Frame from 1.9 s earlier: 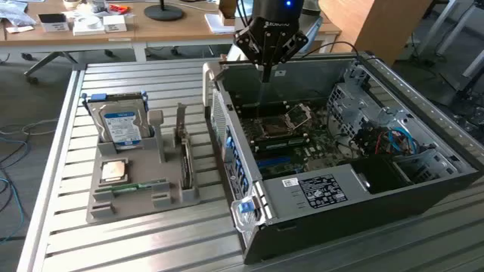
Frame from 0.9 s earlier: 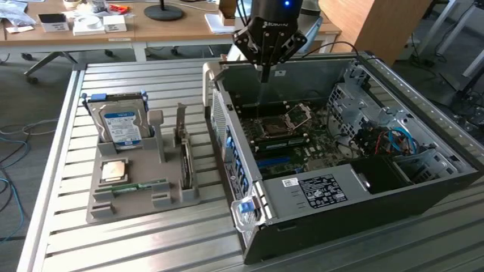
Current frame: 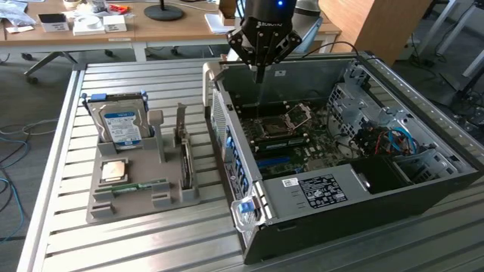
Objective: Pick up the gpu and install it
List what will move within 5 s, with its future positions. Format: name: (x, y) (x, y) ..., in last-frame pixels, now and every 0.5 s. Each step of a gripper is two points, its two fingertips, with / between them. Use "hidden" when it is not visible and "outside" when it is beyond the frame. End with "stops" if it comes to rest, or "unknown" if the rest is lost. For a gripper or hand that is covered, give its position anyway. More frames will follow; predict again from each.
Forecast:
gripper: (258, 80)/(258, 80) (255, 80)/(255, 80) (251, 80)/(251, 80) (248, 80)/(248, 80) (246, 81)/(245, 81) (243, 81)/(243, 81) (241, 81)/(241, 81) (239, 81)/(238, 81) (236, 82)/(236, 82) (233, 82)/(233, 82) (231, 82)/(230, 82)

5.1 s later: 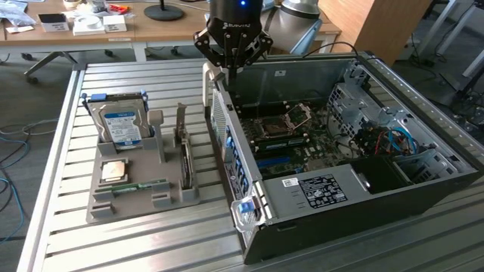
gripper: (231, 82)/(230, 82) (231, 82)/(230, 82) (230, 82)/(229, 82) (228, 82)/(228, 82) (227, 83)/(226, 83) (225, 83)/(225, 83) (224, 83)/(224, 83) (223, 83)/(222, 83) (222, 83)/(222, 83) (221, 83)/(221, 83) (217, 84)/(216, 84)

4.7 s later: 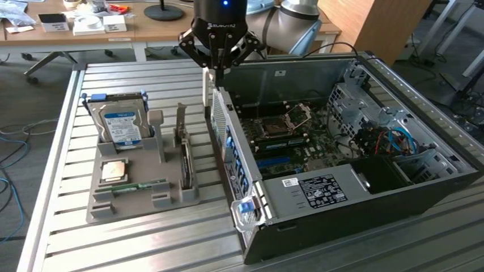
gripper: (220, 83)/(219, 83) (215, 84)/(214, 84) (211, 84)/(210, 84) (207, 84)/(207, 85) (207, 85)/(207, 85) (206, 85)/(205, 85) (204, 85)/(204, 85) (202, 85)/(202, 85) (199, 85)/(198, 85) (194, 86)/(194, 86) (189, 86)/(189, 86)

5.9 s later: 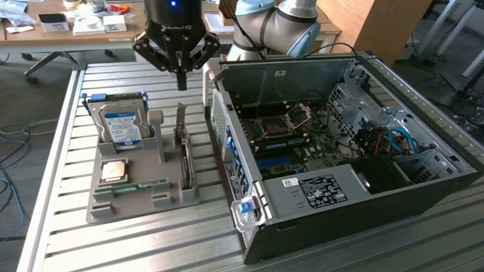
gripper: (182, 87)/(182, 87) (182, 87)/(182, 87) (180, 87)/(180, 87) (179, 88)/(178, 88) (179, 88)/(179, 88) (179, 90)/(179, 90) (180, 92)/(179, 92) (180, 95)/(180, 95) (181, 97)/(180, 97) stops

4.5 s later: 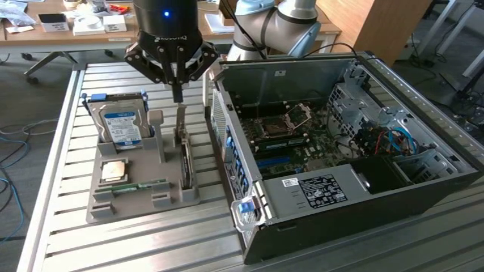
gripper: (179, 99)/(178, 99) (178, 99)/(178, 99) (178, 99)/(178, 99) (179, 100)/(178, 100) (179, 100)/(178, 100) (179, 100)/(178, 100) (180, 100)/(177, 100) (186, 99)/(170, 100) (188, 100)/(168, 101) (189, 103)/(169, 105) (189, 108)/(169, 109)

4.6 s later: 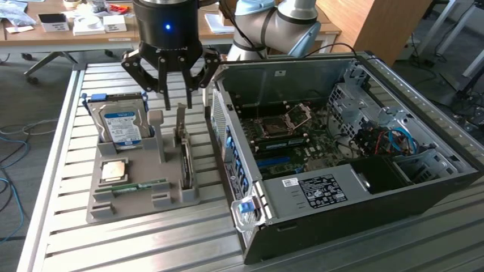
gripper: (189, 104)/(169, 106) (189, 108)/(170, 110) (189, 112)/(170, 114) (189, 116)/(170, 117) (189, 119)/(171, 120) (189, 120)/(171, 121) (190, 120)/(172, 122) (191, 121)/(173, 123) (191, 124)/(173, 125) (192, 127)/(174, 128) (192, 130)/(174, 131)

